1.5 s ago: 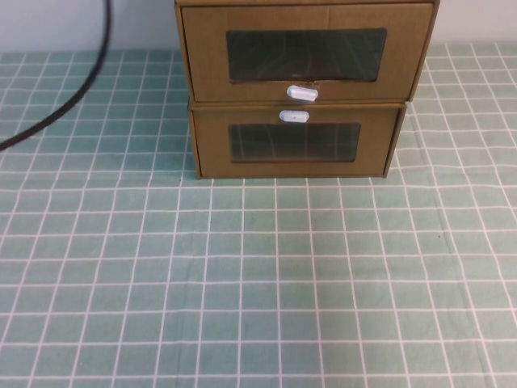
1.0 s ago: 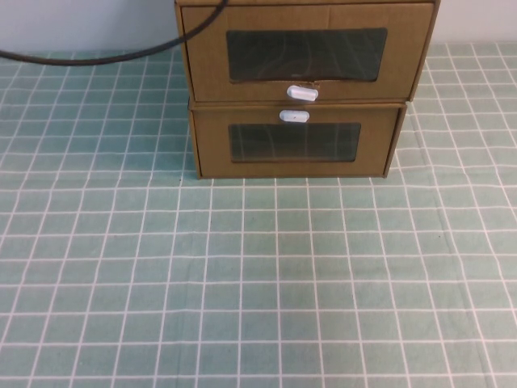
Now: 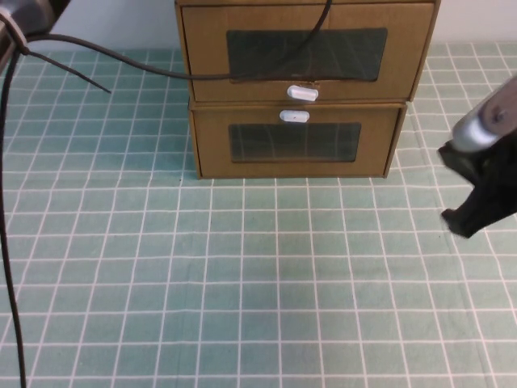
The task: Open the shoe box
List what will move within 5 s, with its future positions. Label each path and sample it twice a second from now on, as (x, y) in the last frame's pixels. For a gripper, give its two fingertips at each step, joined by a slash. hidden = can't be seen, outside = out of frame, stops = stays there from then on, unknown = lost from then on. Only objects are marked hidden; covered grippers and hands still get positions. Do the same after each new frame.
brown cardboard shoe box drawer: (305, 53) (305, 55) (306, 56) (307, 57) (308, 65) (308, 66) (308, 66) (306, 65) (305, 63) (306, 72) (311, 91)
right gripper: (439, 150)/(451, 143) outside outside (390, 124)/(424, 101) (346, 124)/(380, 100) (313, 119)/(346, 99) (299, 115)/(330, 99) (295, 107)/(317, 103) (294, 99)/(312, 100) (295, 123)/(313, 122) (302, 164)/(320, 162)

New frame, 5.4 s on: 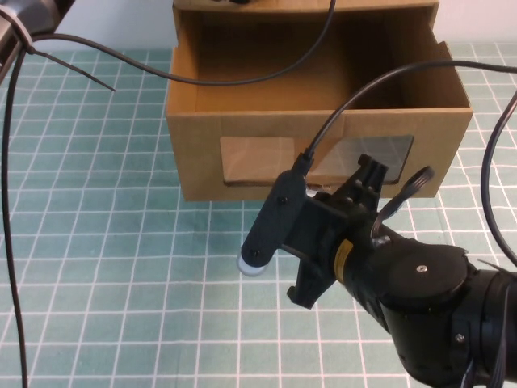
right gripper: (307, 196)/(325, 195) (277, 259)/(314, 239) (328, 166)/(358, 135) outside outside outside outside outside outside outside outside

